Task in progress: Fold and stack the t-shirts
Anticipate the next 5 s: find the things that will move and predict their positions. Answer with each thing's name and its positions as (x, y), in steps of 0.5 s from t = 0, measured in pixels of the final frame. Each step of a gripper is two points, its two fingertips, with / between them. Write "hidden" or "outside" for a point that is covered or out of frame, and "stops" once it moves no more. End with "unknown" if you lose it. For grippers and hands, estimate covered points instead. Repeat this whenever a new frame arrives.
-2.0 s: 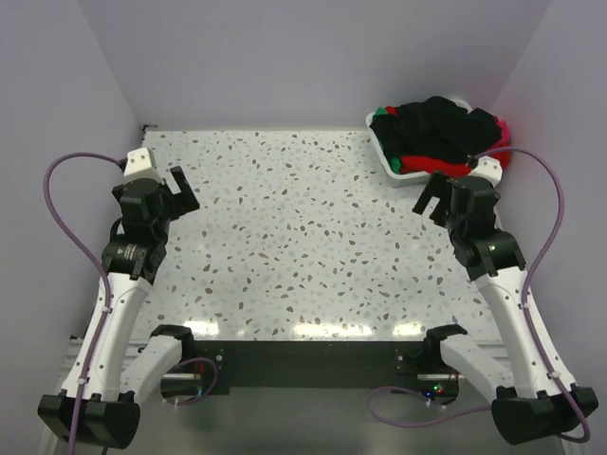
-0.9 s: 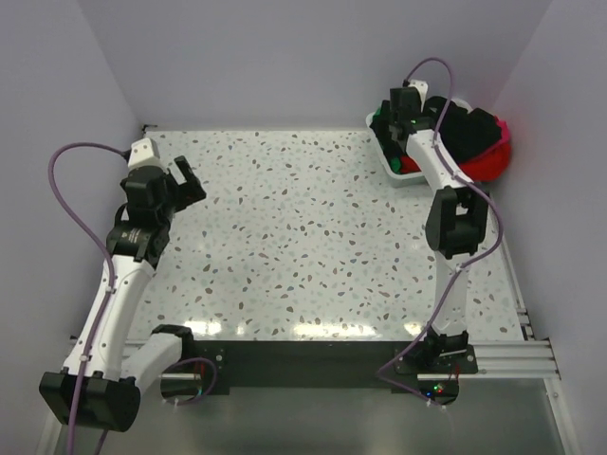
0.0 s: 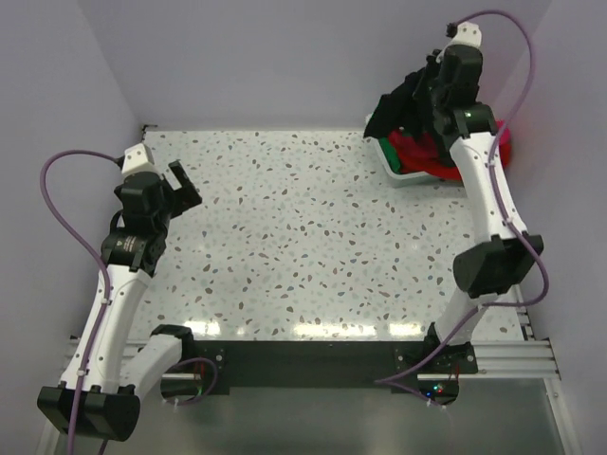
black t-shirt: (414, 111) (292, 140) (300, 226) (301, 227) (301, 227) (301, 227) (298, 226) (293, 222) (279, 182) (262, 155) (280, 213)
robot's left gripper: (158, 199)/(192, 185) (156, 197)/(190, 182) (170, 219)/(200, 206) (198, 228)/(224, 218) (247, 231)/(264, 225) (260, 227)/(268, 223) (263, 189)/(263, 189) (253, 183)/(253, 183) (195, 129)/(195, 129) (137, 133)/(137, 133) (169, 213)/(169, 213)
robot's right gripper: (419, 80)/(421, 81) (338, 80)/(340, 79) (338, 205)/(362, 203) (316, 216)/(337, 216) (318, 217)/(339, 219) (323, 214)/(345, 214) (336, 212)/(358, 215) (330, 223)/(350, 226) (330, 167)/(330, 167) (348, 159)/(349, 159) (333, 206)/(356, 203)

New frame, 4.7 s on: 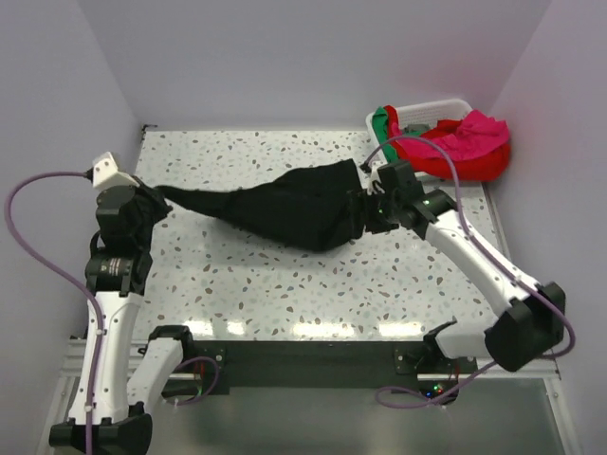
black t-shirt: (285, 207) (277, 218) (272, 225) (274, 229) (278, 231) (285, 228) (281, 232) stops
robot's left gripper: (158, 189)/(158, 189) (169, 214)/(169, 214) (174, 215)/(174, 215) (176, 219)/(176, 219) (171, 221)/(171, 221) (158, 189)/(158, 189) (158, 213)/(158, 213) (163, 218)/(163, 218) stops
robot's right gripper: (346, 229)/(368, 225) (314, 186)/(335, 184) (303, 196)/(321, 194) (311, 201)/(311, 201) (338, 214)/(338, 214) (362, 184)/(362, 184) (372, 241)/(387, 241) (358, 218)/(374, 220) (348, 200)/(358, 201) (352, 210)/(361, 210) (354, 212)/(360, 212)

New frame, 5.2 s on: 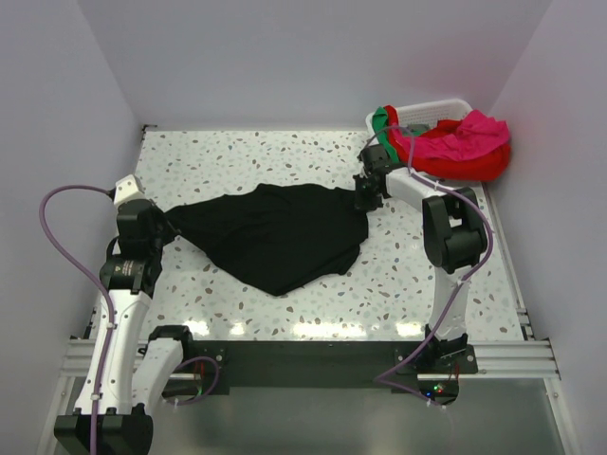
black t-shirt: (281, 233) (281, 233) (281, 233) (281, 233) (281, 233) (282, 234) (282, 234) (282, 234) (282, 234) (285, 224) (282, 181)
robot's left gripper: (166, 221)/(166, 221) (167, 223)/(167, 223) (166, 224)/(166, 224) (167, 225)/(167, 225) (166, 225)/(166, 225) (166, 225)/(166, 225) (167, 226)/(167, 226) (167, 227)/(167, 227) (168, 226)/(168, 226) (164, 210)/(164, 210) (123, 117)/(123, 117)
robot's right gripper: (356, 212)/(357, 212) (355, 211)/(359, 211) (354, 211)/(358, 211) (354, 215)/(358, 215) (352, 215)/(359, 215) (353, 214)/(360, 214) (354, 213)/(361, 213) (356, 211)/(356, 211) (363, 206)/(363, 206) (371, 196)/(371, 196) (400, 100)/(400, 100)

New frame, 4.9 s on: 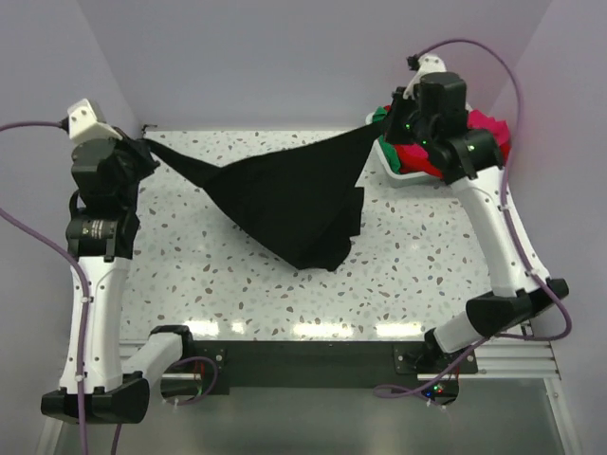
black t-shirt: (290, 195) (264, 157) (263, 184) (247, 134) (242, 173) (267, 231) (270, 252) (268, 254) (268, 254) (267, 235) (266, 213)
robot's left gripper: (143, 142)/(143, 142) (42, 91)/(42, 91) (132, 64)/(132, 64) (70, 32)/(70, 32) outside (163, 80)/(166, 80) (182, 137)/(208, 130) (180, 227)/(209, 214) (177, 254)/(204, 239) (178, 231)/(204, 217) (185, 194)/(209, 183)
robot's right gripper: (382, 124)/(382, 124) (448, 62)/(448, 62) (385, 73)/(385, 73) (431, 45)/(431, 45) (486, 39)/(486, 39) (375, 86)/(375, 86) (337, 134)/(365, 130) (313, 194)/(337, 186) (314, 224)/(337, 218) (314, 222)/(338, 219) (312, 192)/(337, 191)

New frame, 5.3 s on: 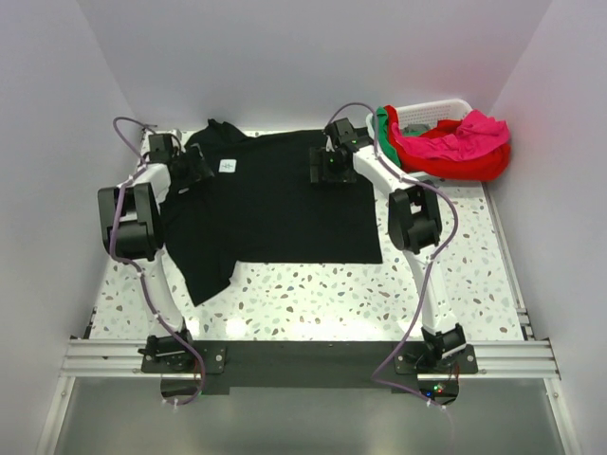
robot's left gripper: (190, 184)/(213, 174) (181, 188)/(208, 177) (180, 265)/(197, 250) (186, 294)/(197, 280) (186, 303)/(198, 289) (194, 302)/(200, 295) (196, 293)/(196, 293) (188, 281)/(188, 281) (178, 274)/(178, 274) (173, 276)/(173, 276) (165, 277)/(165, 277)
robot's right gripper: (311, 185)/(336, 185) (311, 176)/(336, 176) (321, 192)/(347, 192) (327, 197)/(353, 199) (329, 198)/(355, 201) (335, 193)/(360, 198) (348, 230)/(374, 233) (364, 249)/(386, 251) (370, 259)/(386, 261) (378, 260)/(380, 261) (379, 266)/(379, 266)

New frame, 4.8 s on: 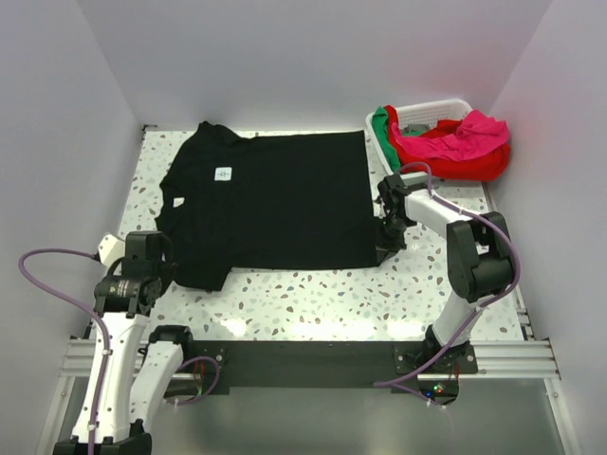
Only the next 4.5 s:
robot's left gripper: (167, 273)/(167, 273) (162, 282)/(162, 282) (175, 253)/(175, 253) (184, 209)/(184, 209) (187, 185)/(187, 185) (195, 178)/(195, 178) (174, 160)/(198, 149) (160, 237)/(179, 224) (154, 260)/(168, 247) (154, 259)/(165, 249)
robot's right gripper: (378, 262)/(378, 262) (384, 271)/(384, 271) (378, 252)/(378, 252) (371, 227)/(371, 227) (370, 210)/(370, 210) (369, 207)/(369, 207) (362, 187)/(380, 193) (369, 226)/(386, 231) (374, 234)/(389, 238) (375, 235)/(385, 237)

